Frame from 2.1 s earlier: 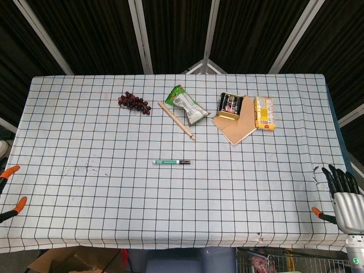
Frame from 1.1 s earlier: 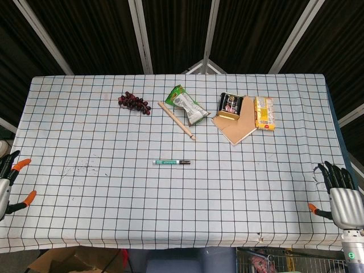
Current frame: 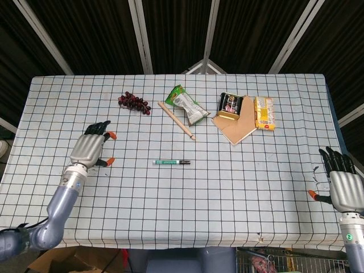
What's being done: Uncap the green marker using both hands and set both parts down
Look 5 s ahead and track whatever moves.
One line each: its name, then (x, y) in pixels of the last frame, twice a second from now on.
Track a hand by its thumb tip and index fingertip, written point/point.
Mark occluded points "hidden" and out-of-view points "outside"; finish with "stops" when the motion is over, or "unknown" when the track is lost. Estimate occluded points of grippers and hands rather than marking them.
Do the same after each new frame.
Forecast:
green marker body: (168, 162) (168, 162) (168, 162) (168, 162) (168, 162) (169, 163) (168, 162) (165, 156) (161, 150) (162, 147) (168, 147)
black marker cap: (185, 162) (185, 162) (185, 162) (185, 162) (185, 162) (185, 163) (184, 162) (183, 155) (180, 149) (182, 147) (188, 146)
left robot hand: (113, 159)/(115, 138) (145, 162)/(144, 146) (156, 163)/(155, 150) (163, 165)/(163, 155) (166, 166)/(165, 158) (168, 166)/(167, 159) (168, 165)/(167, 159) (165, 159)/(164, 154) (160, 153)/(160, 147) (161, 150)/(161, 145) (166, 150)/(166, 144)
right robot hand: (309, 191)/(319, 149) (312, 191)/(323, 150) (315, 192)/(328, 152) (317, 194)/(330, 153) (319, 195)/(332, 155) (319, 196)/(333, 156) (320, 197)/(333, 157) (313, 193)/(325, 153) (298, 186)/(307, 146) (267, 174)/(271, 136) (229, 166)/(229, 130)

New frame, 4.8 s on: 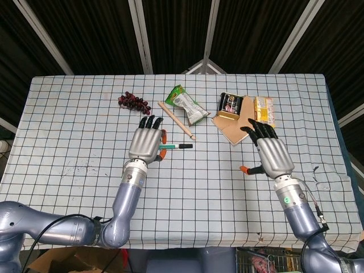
green marker body: (166, 147) (171, 148) (175, 149) (178, 151) (180, 152) (179, 152) (179, 151) (169, 150) (171, 150) (173, 151) (175, 151)
black marker cap: (186, 146) (191, 147) (195, 149) (198, 150) (199, 151) (200, 152) (199, 152) (189, 149) (191, 150) (194, 151) (195, 151)
left robot hand: (164, 150)/(164, 144) (170, 150)/(170, 145) (174, 152)/(173, 146) (177, 154)/(177, 148) (178, 155)/(178, 149) (179, 155)/(178, 149) (177, 154)/(177, 148) (168, 153)/(168, 147) (169, 153)/(169, 148) (172, 154)/(172, 149) (173, 154)/(173, 148)
right robot hand: (241, 167)/(241, 129) (212, 163)/(213, 132) (201, 159)/(202, 138) (200, 157)/(202, 145) (198, 155)/(199, 147) (197, 154)/(198, 148) (197, 155)/(199, 149) (207, 152)/(208, 150) (205, 156)/(206, 154) (201, 155)/(200, 140) (201, 155)/(199, 139)

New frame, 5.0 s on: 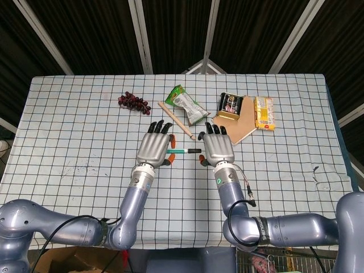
green marker body: (175, 151) (176, 152) (177, 152) (177, 152) (178, 152) (173, 152) (162, 153) (161, 158) (161, 162) stops
black marker cap: (195, 151) (196, 152) (197, 152) (197, 152) (198, 152) (202, 152) (208, 153) hidden (235, 160) stops
left robot hand: (173, 154)/(173, 148) (175, 155)/(174, 149) (176, 155)/(175, 150) (176, 155)/(176, 150) (177, 155)/(177, 150) (172, 155)/(172, 149) (161, 156)/(160, 150) (158, 162)/(160, 147) (146, 162)/(150, 144) (90, 168)/(94, 148) (36, 188)/(38, 168)
right robot hand: (201, 155)/(199, 139) (200, 155)/(199, 145) (200, 156)/(199, 149) (200, 155)/(200, 150) (200, 155)/(199, 150) (205, 154)/(205, 150) (210, 156)/(210, 151) (207, 168)/(212, 139) (221, 155)/(229, 117) (253, 154)/(261, 115) (293, 175)/(304, 135)

